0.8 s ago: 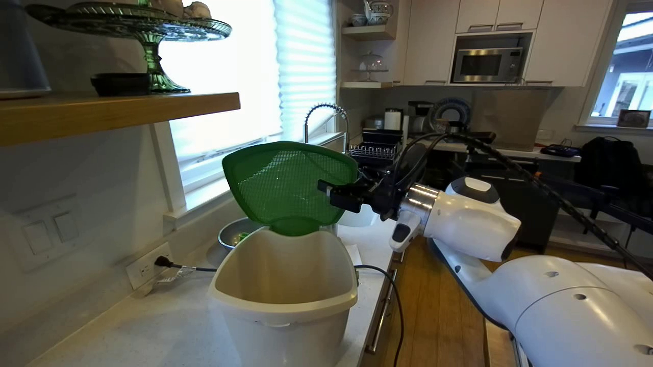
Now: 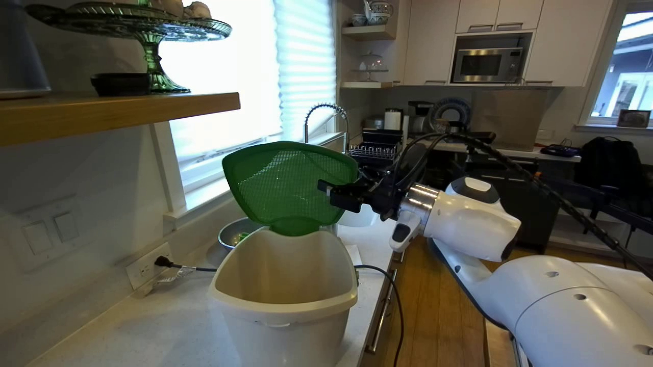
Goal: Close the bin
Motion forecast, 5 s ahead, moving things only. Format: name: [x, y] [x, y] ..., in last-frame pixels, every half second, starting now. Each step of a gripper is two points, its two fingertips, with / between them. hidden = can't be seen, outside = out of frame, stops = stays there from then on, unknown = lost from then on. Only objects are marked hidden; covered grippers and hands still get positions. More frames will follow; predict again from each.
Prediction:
green bin lid: [289, 187] [289, 187] [289, 187] [289, 187] [289, 187] [289, 187] [289, 187] [287, 191] [285, 192] [280, 204] [276, 213]
gripper: [318, 189]/[339, 174] [318, 189]/[339, 173] [318, 189]/[339, 173] [318, 189]/[339, 174] [321, 188]/[341, 176] [332, 174]/[350, 167] [327, 182]/[342, 172] [320, 196]/[332, 180] [319, 195]/[329, 180] [317, 217]/[324, 200] [318, 224]/[323, 208]

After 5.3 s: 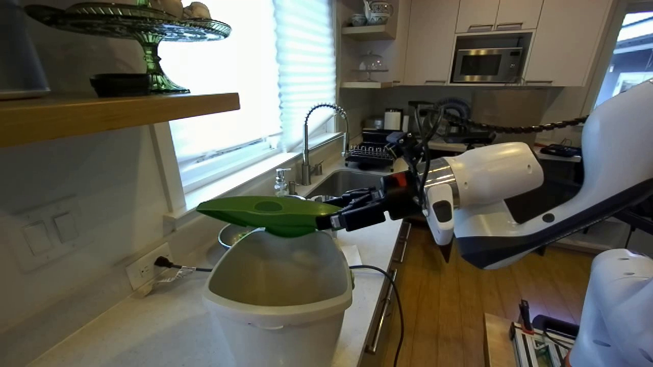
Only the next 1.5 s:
green bin lid: [273, 215] [274, 265] [275, 272] [276, 277]

